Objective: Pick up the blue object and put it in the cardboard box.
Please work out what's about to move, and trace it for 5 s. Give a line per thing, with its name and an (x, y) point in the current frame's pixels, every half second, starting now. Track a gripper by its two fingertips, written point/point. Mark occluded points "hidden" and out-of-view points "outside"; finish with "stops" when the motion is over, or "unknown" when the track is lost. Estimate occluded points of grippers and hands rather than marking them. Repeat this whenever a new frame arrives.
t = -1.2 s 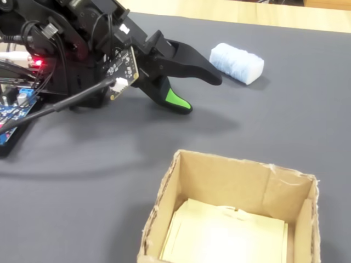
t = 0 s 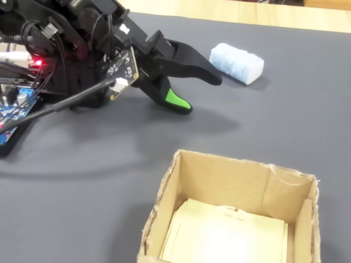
light blue yarn-wrapped foam block: (236, 64) (236, 64) (236, 64) (236, 64) (236, 64) (239, 62) (239, 61) (238, 61) (248, 54) (230, 72) (237, 109)
black gripper with green pads: (190, 110)/(220, 82) (190, 110)/(220, 82) (188, 110)/(221, 83) (178, 103)/(214, 78) (199, 84)/(230, 55) (221, 73)/(246, 44) (226, 79)/(249, 56) (229, 78)/(251, 57) (237, 71)/(263, 52) (219, 90)/(251, 71) (221, 124)/(253, 121)

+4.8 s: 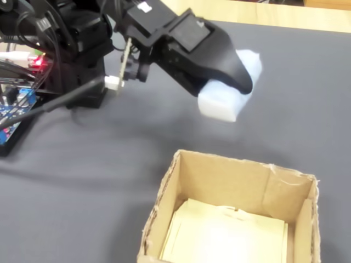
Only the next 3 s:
light blue yarn-wrapped foam block: (230, 85) (248, 145) (229, 226) (249, 249) stops
black gripper with green pads: (213, 102)/(248, 91) (233, 158)/(261, 165) (226, 192)/(239, 197) (251, 158)/(276, 144) (260, 96)/(298, 58) (212, 108)/(246, 76) (190, 114)/(221, 84)

